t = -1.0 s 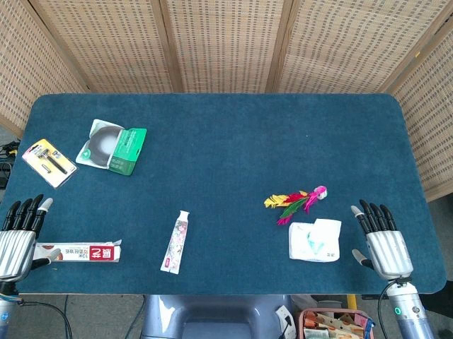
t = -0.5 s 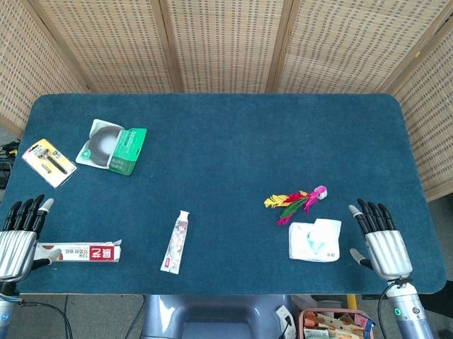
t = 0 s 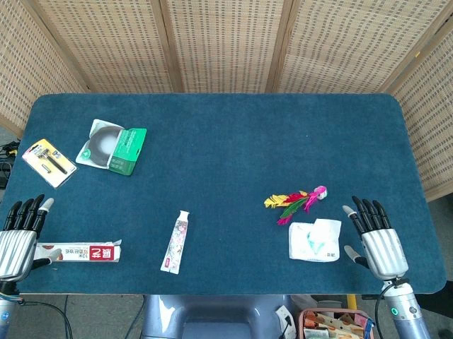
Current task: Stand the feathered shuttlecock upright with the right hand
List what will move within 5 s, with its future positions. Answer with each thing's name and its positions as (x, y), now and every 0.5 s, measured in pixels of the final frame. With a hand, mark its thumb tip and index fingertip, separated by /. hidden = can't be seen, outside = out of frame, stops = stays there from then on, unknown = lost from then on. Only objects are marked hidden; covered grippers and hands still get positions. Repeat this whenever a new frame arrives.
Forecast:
right robot hand: (345, 247)/(344, 207) (315, 237)/(306, 200) (286, 222)/(278, 193) (283, 221)/(278, 194) (282, 218)/(279, 194) (280, 215)/(277, 195) (282, 214)/(278, 196) (287, 211)/(284, 194) (294, 205)/(292, 190) (292, 203)/(290, 191) (284, 204)/(282, 191)

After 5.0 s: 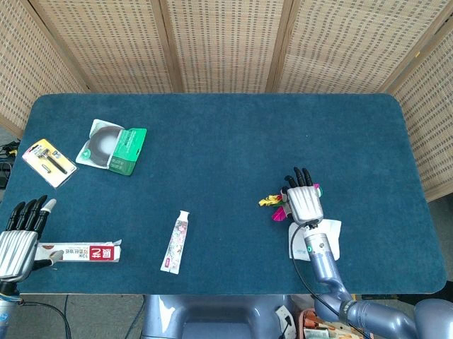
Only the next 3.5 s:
colorful feathered shuttlecock: (290, 201) (282, 196) (282, 177) (294, 182) (297, 180) (309, 181) stops
right robot hand: (284, 204)/(282, 191) (282, 197)/(282, 186) (293, 179)/(298, 168) (302, 182)/(305, 175) (306, 183)/(310, 176) (314, 178)/(316, 166) (334, 205)/(337, 179) (354, 232)/(358, 192)

